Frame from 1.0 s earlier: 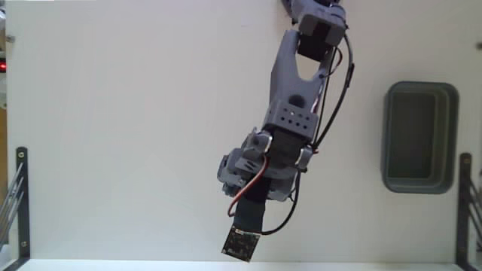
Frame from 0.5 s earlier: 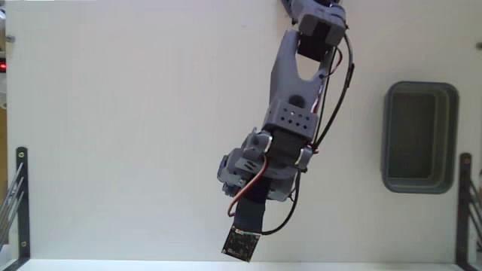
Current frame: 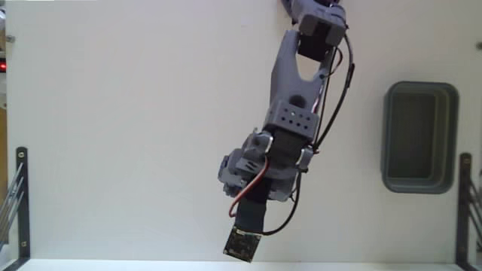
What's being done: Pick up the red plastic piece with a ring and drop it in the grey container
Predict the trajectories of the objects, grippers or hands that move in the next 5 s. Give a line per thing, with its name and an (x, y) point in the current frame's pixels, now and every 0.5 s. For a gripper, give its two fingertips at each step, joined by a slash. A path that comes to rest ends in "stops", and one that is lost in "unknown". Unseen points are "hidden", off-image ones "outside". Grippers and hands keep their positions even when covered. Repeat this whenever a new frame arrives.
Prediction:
red plastic piece with a ring: hidden (278, 185) (318, 185) (360, 177) (397, 161) (416, 150) (426, 146) (426, 145) hidden (405, 141) (405, 142)
gripper: (250, 198)/(250, 198) (276, 203)/(276, 203) (319, 199)/(319, 198) (368, 189)/(368, 189) (411, 168)/(410, 168) (435, 151)/(435, 151) (443, 148)/(443, 148) (445, 147)/(402, 93) (446, 147)/(401, 90) (445, 146)/(400, 89) (433, 145)/(391, 87)

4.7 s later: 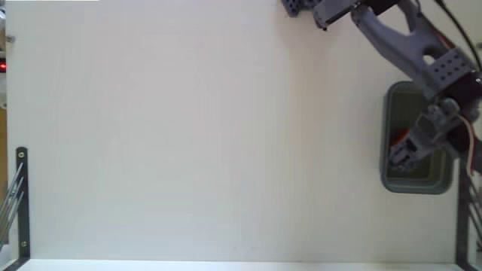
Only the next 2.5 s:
gripper: (444, 145)/(399, 88) (423, 146)/(385, 85) (392, 141)/(364, 78) (361, 131)/(345, 66) (337, 119)/(331, 56) (327, 112)/(326, 50)

